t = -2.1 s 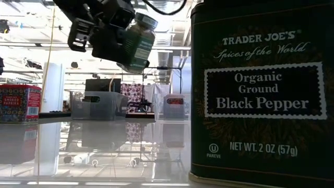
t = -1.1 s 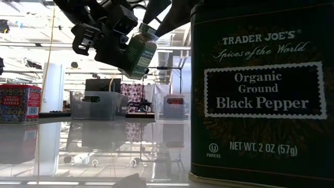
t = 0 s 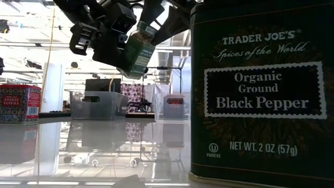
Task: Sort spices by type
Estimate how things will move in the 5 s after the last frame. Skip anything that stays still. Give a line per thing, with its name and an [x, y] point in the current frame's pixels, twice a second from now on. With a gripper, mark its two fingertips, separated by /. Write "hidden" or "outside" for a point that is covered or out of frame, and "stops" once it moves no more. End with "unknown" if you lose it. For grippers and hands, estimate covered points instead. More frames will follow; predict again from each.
robot's left gripper: [145, 70]/[132, 68] [146, 69]/[133, 67] [145, 70]/[132, 67] [148, 68]/[134, 65] [146, 77]/[131, 72] [139, 78]/[121, 69] [136, 79]/[119, 66] [136, 79]/[119, 66] [137, 78]/[121, 64] [138, 77]/[121, 64] [140, 76]/[123, 63]
robot's right gripper: [155, 53]/[141, 39] [151, 57]/[138, 44] [151, 57]/[140, 45] [151, 57]/[141, 46] [172, 63]/[161, 55] [223, 52]/[209, 46] [265, 46]/[257, 43] [273, 46]/[270, 45] [268, 67]/[263, 67] [268, 93]/[261, 92] [268, 101]/[261, 101]

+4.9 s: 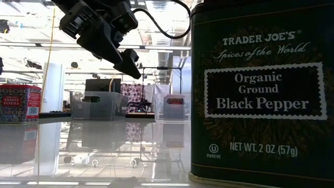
robot's left gripper: [139, 76]/[122, 64] [143, 73]/[126, 61] [143, 73]/[127, 61] [143, 73]/[127, 61] [147, 69]/[131, 57] [147, 69]/[131, 57] [147, 69]/[131, 57] [147, 69]/[131, 57] [147, 69]/[131, 57] [147, 69]/[131, 57] [149, 67]/[132, 58]
robot's right gripper: [268, 100]/[262, 100] [268, 106]/[261, 105] [268, 106]/[261, 105] [269, 106]/[261, 105] [269, 106]/[261, 105] [267, 106]/[260, 105] [267, 106]/[261, 105] [267, 106]/[260, 105] [265, 106]/[258, 104] [266, 98]/[258, 95] [260, 72]/[260, 70]

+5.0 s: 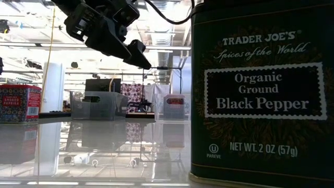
robot's left gripper: [149, 67]/[132, 58] [150, 66]/[133, 57] [149, 67]/[133, 56] [150, 72]/[143, 64] [158, 47]/[153, 36] [169, 24]/[165, 5] [204, 9]/outside outside [273, 0]/outside [248, 35]/outside [242, 62]/[283, 22]
robot's right gripper: [260, 72]/[260, 70] [234, 43]/[239, 50] [232, 61]/[238, 70] [252, 72]/[256, 79] [276, 94]/[280, 96] [268, 102]/[274, 110] [274, 103]/[276, 110] [285, 99]/[285, 109] [299, 112]/[298, 120] stops

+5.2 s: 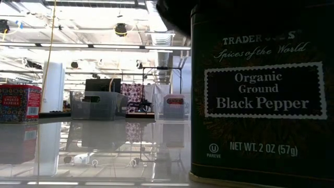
green black pepper tin: [265, 93] [264, 92] [235, 83] [206, 79] [181, 85] [147, 75] [114, 66] [92, 61] [94, 65] [96, 69] [96, 69]
robot's left gripper: [247, 64]/[290, 29] [263, 61]/[283, 45] [213, 82]/[210, 83] [214, 76]/[216, 75] [189, 75]/[190, 74] [146, 75]/[146, 74] [98, 48]/[97, 45] [98, 57]/[96, 57] [101, 63]/[99, 62] stops
robot's right gripper: [300, 113]/[299, 122] [300, 113]/[299, 122] [299, 112]/[298, 121] [298, 110]/[297, 120] [284, 110]/[288, 120] [278, 110]/[284, 120] [271, 111]/[278, 120] [266, 112]/[275, 120] [265, 113]/[274, 120] [265, 116]/[275, 121] [274, 123]/[283, 128]

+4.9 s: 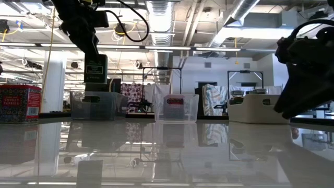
green black pepper tin: [96, 69] [96, 68] [97, 73] [99, 81] [99, 87] [97, 94] [96, 99] [95, 103] stops
robot's left gripper: [101, 64]/[99, 63] [101, 63]/[99, 62] [101, 66]/[99, 66] [104, 76]/[102, 76] [104, 81]/[102, 81] [103, 90]/[101, 90] [100, 97]/[98, 97] [100, 98]/[97, 98] stops

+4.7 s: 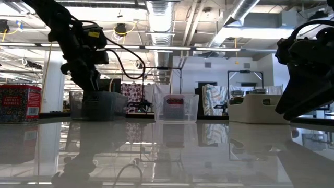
robot's left gripper: [99, 98]/[96, 98] [98, 99]/[96, 98] [100, 98]/[96, 98] [100, 88]/[97, 86] [92, 66]/[90, 60] [73, 50]/[66, 43] [77, 51]/[72, 44] [102, 61]/[95, 52] [100, 80]/[94, 73] [102, 78]/[93, 73] [102, 78]/[93, 73]
robot's right gripper: [275, 123]/[283, 129] [274, 123]/[283, 129] [274, 123]/[283, 129] [274, 123]/[283, 129] [274, 123]/[283, 129] [273, 122]/[282, 128] [271, 122]/[280, 129] [329, 99]/[328, 101] outside outside/[327, 26] [332, 26]/[319, 43]

